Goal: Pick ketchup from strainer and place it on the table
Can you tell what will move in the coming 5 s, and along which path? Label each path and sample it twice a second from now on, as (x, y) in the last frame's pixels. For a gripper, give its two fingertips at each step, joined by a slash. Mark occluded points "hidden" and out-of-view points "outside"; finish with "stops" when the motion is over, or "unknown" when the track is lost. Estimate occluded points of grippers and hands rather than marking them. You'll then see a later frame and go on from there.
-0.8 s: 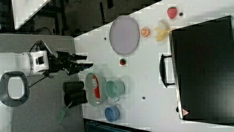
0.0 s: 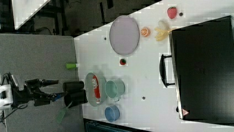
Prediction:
red ketchup bottle: (96, 89) (96, 89) (96, 89) (96, 89) (96, 89) (96, 89) (96, 88) (92, 85) (85, 80) (78, 75) (97, 70)
robot gripper: (59, 82)/(67, 94) (64, 87)/(70, 93) (72, 90)/(75, 93) (82, 91)/(85, 91) (90, 92)/(93, 91) (95, 93)/(98, 92) (96, 90)/(99, 89) (92, 86)/(95, 85) (85, 81)/(88, 81) (78, 77)/(81, 77) (96, 73)/(100, 72)

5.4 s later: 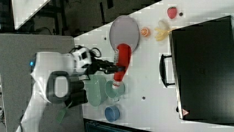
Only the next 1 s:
red ketchup bottle: (122, 65) (131, 70) (139, 75)
robot gripper: (121, 69)/(125, 69) (130, 74)/(134, 73) (139, 78)/(142, 78)

